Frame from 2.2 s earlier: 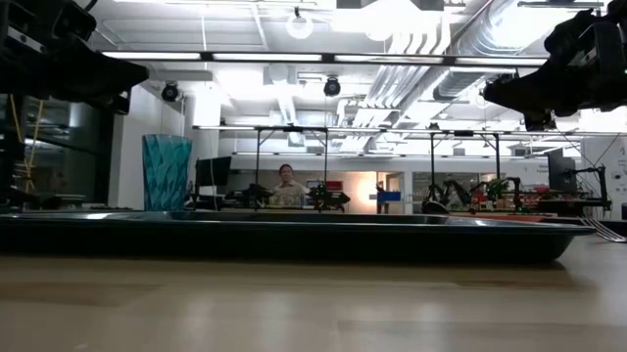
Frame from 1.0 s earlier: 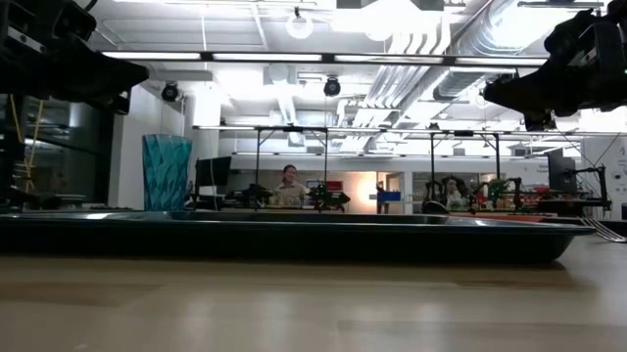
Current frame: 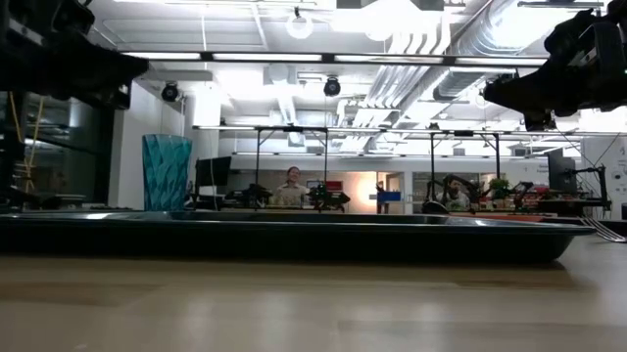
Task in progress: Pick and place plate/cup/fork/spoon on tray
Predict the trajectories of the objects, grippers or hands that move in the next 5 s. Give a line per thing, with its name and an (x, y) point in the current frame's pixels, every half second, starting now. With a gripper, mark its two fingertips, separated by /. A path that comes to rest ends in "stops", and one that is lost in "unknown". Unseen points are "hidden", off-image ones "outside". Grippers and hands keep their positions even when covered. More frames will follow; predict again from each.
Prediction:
teal faceted cup: (167, 174) (167, 174) (167, 174) (154, 174) (140, 173) (135, 174) (132, 175) stops
robot's left gripper: (148, 63)/(147, 63) (174, 23)/(174, 18) (175, 78)/(188, 76) (177, 140)/(192, 140) (173, 144)/(187, 145) (166, 142)/(179, 145) (156, 139)/(169, 145) (150, 125)/(163, 132) (138, 133)/(154, 137) (136, 149)/(151, 156) (133, 161)/(147, 168)

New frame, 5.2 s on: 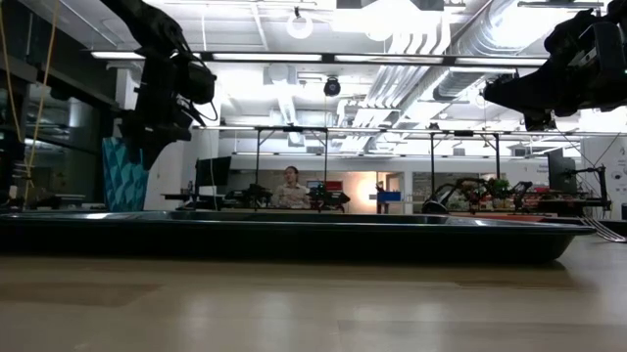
teal faceted cup: (127, 176) (147, 147) (169, 101) (180, 124) (186, 143) (189, 154) (193, 164) stops
robot's left gripper: (135, 162)/(145, 167) (156, 138)/(157, 138) (188, 64)/(188, 63) (176, 91)/(176, 91) (168, 142)/(168, 142) (179, 143)/(178, 143) (183, 143)/(179, 143) (197, 129)/(187, 127) (232, 49)/(230, 40) (244, 15)/outside (237, 21)/(235, 2)
robot's right gripper: (485, 97)/(485, 97) (485, 97)/(485, 97) (485, 97)/(485, 97) (485, 97)/(485, 97) (485, 97)/(485, 97) (485, 97)/(485, 97) (485, 97)/(485, 97) (485, 97)/(485, 97) (485, 97)/(485, 97) (481, 99)/(481, 99) (480, 21)/(480, 21)

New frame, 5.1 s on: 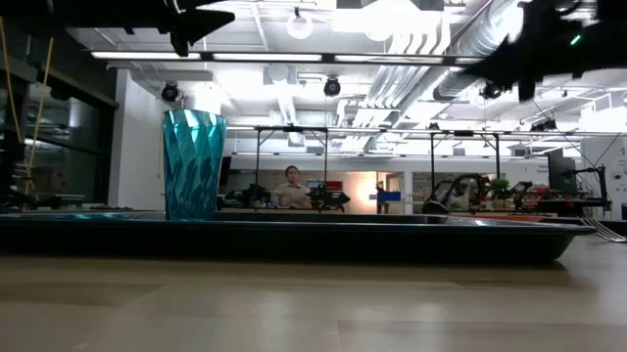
red plate: (496, 218) (496, 218) (496, 218) (496, 218) (492, 217) (473, 206) (445, 164) (407, 158) (361, 174) (315, 191) (301, 202)
robot's right gripper: (457, 75)/(458, 76) (489, 191)/(497, 190) (490, 219)/(494, 211) (486, 219)/(489, 211) (487, 230)/(488, 218) (492, 221)/(492, 220) (465, 155)/(465, 155) (412, 98)/(412, 98) (369, 172)/(369, 172) (360, 195)/(358, 192) (391, 172)/(379, 154)

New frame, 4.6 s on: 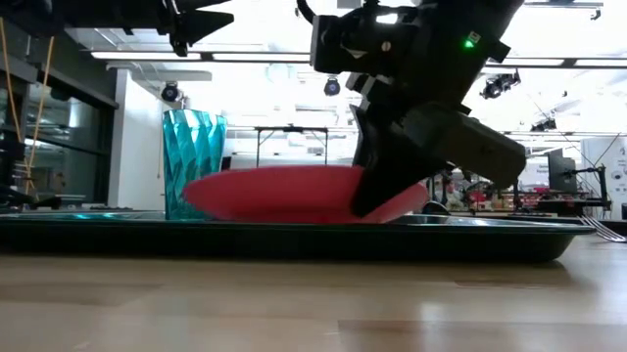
red plate: (306, 195) (300, 204) (295, 213) (292, 219) stops
metal fork: (609, 232) (609, 232) (609, 232) (609, 232) (609, 232) (609, 232) (597, 216) (532, 170) (454, 155) (447, 198) (451, 216)
robot's left gripper: (234, 16)/outside (234, 16)/outside (234, 15)/outside (234, 17)/outside (234, 14)/outside (234, 14)/outside (234, 11)/outside (234, 7)/outside (234, 5)/outside stops
robot's right gripper: (362, 202)/(358, 193) (399, 159)/(389, 143) (352, 158)/(349, 150) (402, 153)/(393, 152) (604, 210)/(625, 208) outside outside (502, 137)/(503, 137) (425, 156)/(425, 156) (431, 199)/(432, 199) (445, 212)/(446, 212)

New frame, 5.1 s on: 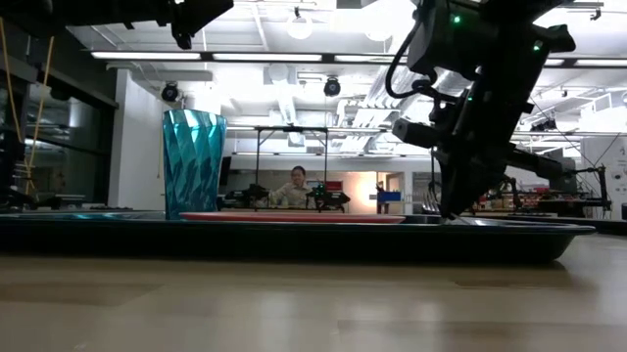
dark metal tray: (290, 237) (303, 237) stops
robot's right gripper: (446, 212)/(447, 212) (455, 215)/(456, 215) (451, 214)/(464, 216) (449, 174)/(461, 177) outside outside outside outside outside outside outside

